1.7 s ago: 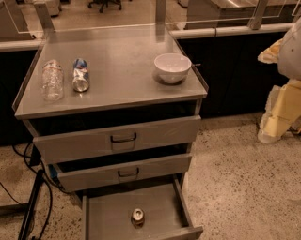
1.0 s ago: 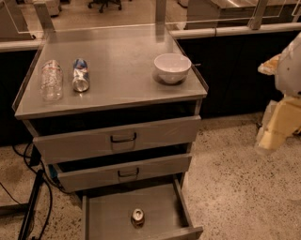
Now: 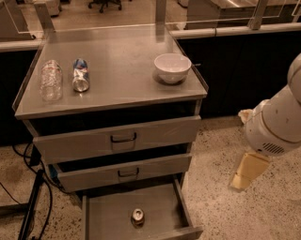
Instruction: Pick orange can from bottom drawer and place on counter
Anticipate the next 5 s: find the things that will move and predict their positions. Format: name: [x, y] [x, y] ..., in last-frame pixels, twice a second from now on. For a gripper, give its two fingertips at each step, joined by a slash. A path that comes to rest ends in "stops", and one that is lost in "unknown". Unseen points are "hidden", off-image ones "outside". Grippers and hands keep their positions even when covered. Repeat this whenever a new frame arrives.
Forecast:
robot gripper: [234, 189]/[239, 114] [222, 192]/[224, 122] [210, 198]/[212, 131] [200, 204]/[201, 141] [189, 215]/[189, 156] [181, 224]/[181, 166] [178, 225]/[180, 172] [174, 228]/[179, 179] [171, 231]/[177, 185] [166, 228]/[172, 187] [160, 226]/[166, 188]

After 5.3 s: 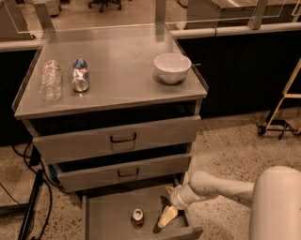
orange can: [138, 217] [138, 217] [138, 217] [138, 217] [138, 217] [138, 217] [138, 217] [137, 216] [136, 213] stops
robot gripper: [160, 226]/[166, 188] [155, 226]/[163, 189] [152, 227]/[160, 191] [149, 229]/[155, 194] [145, 232]/[151, 198] [142, 234]/[146, 200] [139, 233]/[142, 198] [136, 230]/[139, 200] [134, 223]/[137, 205] [133, 221]/[137, 205] [134, 219]/[137, 204]

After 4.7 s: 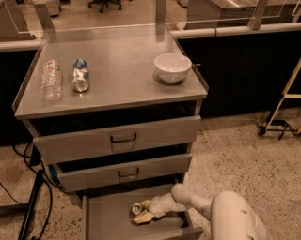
orange can: [136, 212] [137, 210] [137, 210] [136, 210] [134, 211] [131, 208] [128, 205] [124, 202] [119, 195] [117, 189] [118, 183]
robot gripper: [133, 220]/[137, 205] [134, 219]/[138, 204] [134, 218]/[138, 202] [132, 218]/[137, 202] [130, 221]/[135, 203] [127, 217]/[132, 200] [124, 214]/[129, 196] [120, 211]/[125, 192] [115, 206]/[120, 185] [112, 200]/[118, 179] [114, 194]/[120, 172]

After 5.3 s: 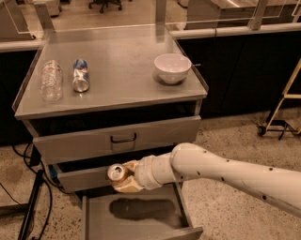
orange can: [119, 177] [118, 174] [117, 166] [116, 158] [116, 148] [117, 138] [117, 128] [116, 112] [117, 98] [119, 84] [118, 74]
robot gripper: [115, 188]/[121, 166] [115, 186]/[120, 164] [113, 178]/[119, 155] [113, 170]/[119, 146] [112, 161]/[119, 136] [112, 152]/[119, 126] [112, 143]/[120, 116] [111, 127]/[119, 99] [113, 113]/[121, 85] [115, 98]/[124, 71] [113, 87]/[123, 60]

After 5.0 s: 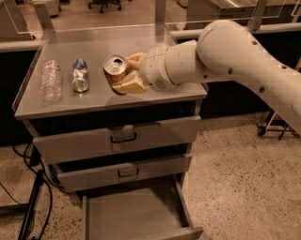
robot gripper: [113, 87]/[123, 60] [110, 85]/[120, 59] [108, 85]/[118, 60] [109, 84]/[119, 59] [114, 78]/[124, 54] [114, 78]/[124, 55] [113, 78]/[124, 56] [115, 80]/[125, 59] stops

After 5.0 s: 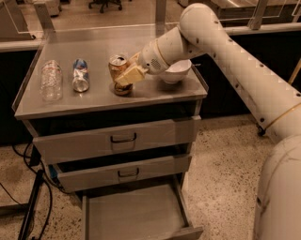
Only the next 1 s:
robot gripper: [116, 82]/[126, 60] [117, 85]/[128, 59] [120, 96]/[132, 56]

